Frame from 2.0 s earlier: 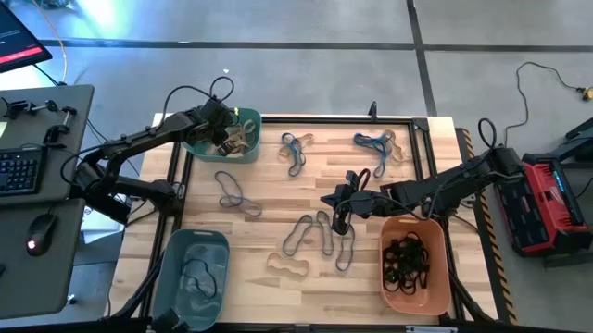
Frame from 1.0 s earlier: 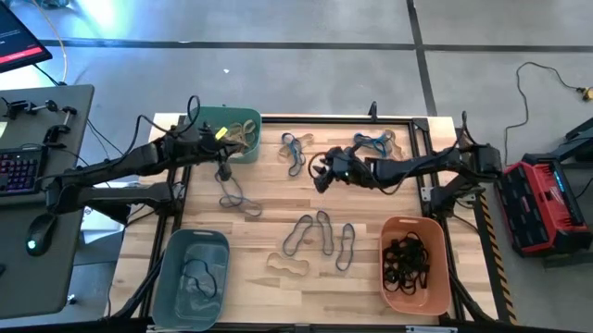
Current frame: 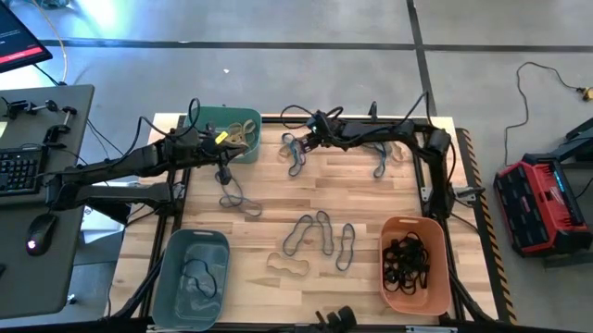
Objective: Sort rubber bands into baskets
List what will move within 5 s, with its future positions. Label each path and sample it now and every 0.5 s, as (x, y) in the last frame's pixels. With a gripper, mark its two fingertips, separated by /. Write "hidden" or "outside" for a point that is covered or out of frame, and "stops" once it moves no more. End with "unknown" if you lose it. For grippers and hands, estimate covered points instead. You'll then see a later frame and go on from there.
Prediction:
tan rubber band: (296, 145) (296, 145) (296, 145) (300, 142) (300, 137) (292, 133) (284, 129) (266, 128) (240, 126) (233, 128) (234, 132)
robot's left gripper: (246, 149)/(246, 149) (246, 149)/(246, 149) (246, 149)/(246, 149) (246, 147)/(246, 147) (248, 147)/(248, 147) (249, 147)/(249, 148) (233, 147)/(233, 147) (223, 146)/(223, 146) (217, 146)/(217, 146) stops
robot's right gripper: (309, 139)/(318, 135) (311, 139)/(318, 137) (313, 140)/(313, 139) (312, 129)/(313, 129) (309, 123)/(309, 123) (296, 116)/(296, 116) (287, 114)/(287, 114) (265, 120)/(265, 120) (243, 107)/(243, 107) (240, 115)/(240, 115) (241, 124)/(241, 124)

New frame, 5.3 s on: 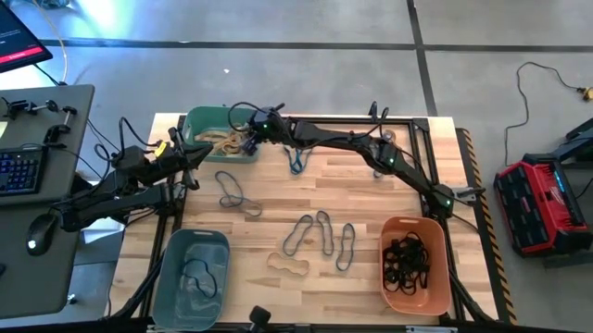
robot's left gripper: (213, 146)/(213, 146) (214, 147)/(214, 147) (214, 147)/(214, 147) (214, 147)/(214, 147) (214, 147)/(214, 147) (214, 147)/(214, 147) (214, 148)/(214, 148) (214, 148)/(214, 148) (217, 153)/(217, 153) (220, 159)/(220, 159) (223, 166)/(223, 166)
robot's right gripper: (246, 130)/(246, 130) (249, 133)/(250, 131) (249, 135)/(254, 130) (251, 127)/(251, 127) (251, 133)/(251, 133) (270, 137)/(270, 137) (320, 135)/(320, 135) (347, 146)/(347, 146) (386, 159)/(386, 159) (393, 163)/(394, 163) (397, 157)/(406, 159)

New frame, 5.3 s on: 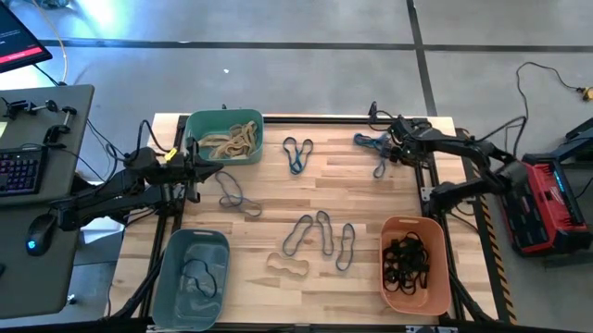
tan rubber band: (396, 148) (396, 148) (396, 141) (388, 131) (355, 129) (311, 133) (267, 137) (238, 133) (230, 137) (233, 142) (235, 142)
robot's right gripper: (395, 161)/(402, 163) (400, 159)/(400, 159) (407, 143)/(407, 143) (404, 125)/(404, 125) (365, 131)/(365, 131) (319, 136)/(319, 136) (265, 134)/(265, 134) (233, 128)/(233, 128) (233, 124)/(233, 124) (238, 131)/(238, 131) (236, 137)/(241, 130)

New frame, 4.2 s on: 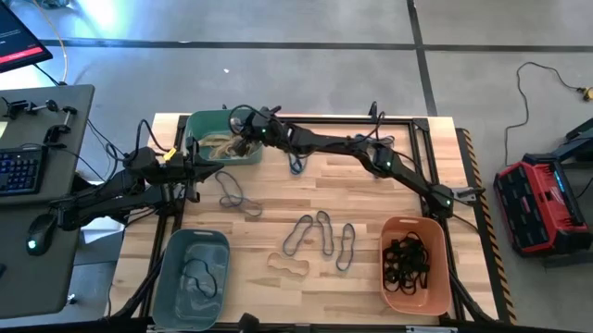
tan rubber band: (287, 265) (287, 265) (287, 265) (287, 265) (287, 265) (287, 265) (287, 265) (287, 265) (287, 265) (278, 244) (268, 223)
robot's right gripper: (235, 127)/(235, 127) (239, 132)/(240, 131) (236, 133)/(241, 126) (241, 138)/(241, 138) (240, 152)/(240, 152) (264, 159)/(264, 159) (279, 209)/(279, 209) (299, 259)/(299, 259) (303, 264)/(304, 257) (306, 262)/(307, 255) (295, 243)/(295, 243)

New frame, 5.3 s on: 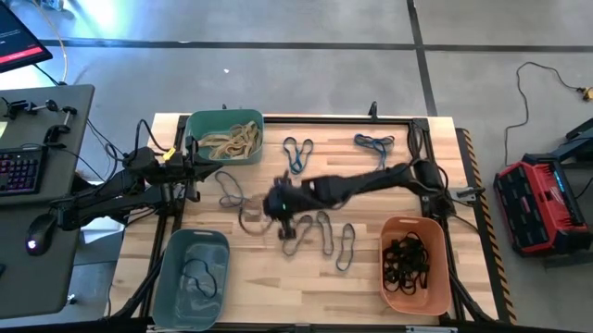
tan rubber band: (262, 210) (254, 166) (238, 150) (235, 146) (236, 144) stops
robot's right gripper: (270, 215)/(270, 215) (250, 163)/(250, 163) (243, 136)/(243, 136) (240, 127)/(240, 127) (244, 134)/(245, 132) (246, 133)/(248, 129) (244, 136)/(244, 136) (251, 146)/(251, 146) (279, 162)/(279, 162) (289, 175)/(289, 175) (307, 175)/(307, 175)

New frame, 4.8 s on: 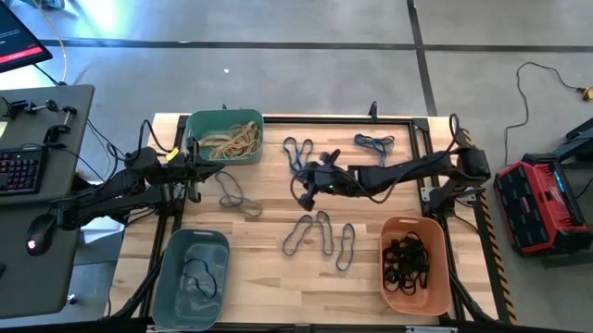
blue rubber band: (374, 154) (374, 154) (374, 154) (374, 154) (374, 154) (365, 160) (333, 170) (294, 184) (279, 193) (276, 196) (268, 197)
robot's left gripper: (225, 166)/(225, 166) (225, 166)/(225, 166) (225, 165)/(225, 165) (225, 165)/(225, 165) (225, 165)/(225, 165) (225, 165)/(225, 165) (232, 168)/(232, 169) (248, 176)/(248, 182) (260, 182)/(260, 192) (268, 184)/(268, 195) (272, 189)/(272, 189)
robot's right gripper: (295, 177)/(295, 177) (337, 170)/(337, 170) (372, 171)/(376, 170) (379, 162)/(391, 161) (376, 160)/(385, 159) (370, 165)/(370, 165) (339, 176)/(339, 176) (301, 190)/(301, 190) (287, 196)/(287, 196) (284, 200)/(284, 200) (284, 212)/(285, 206)

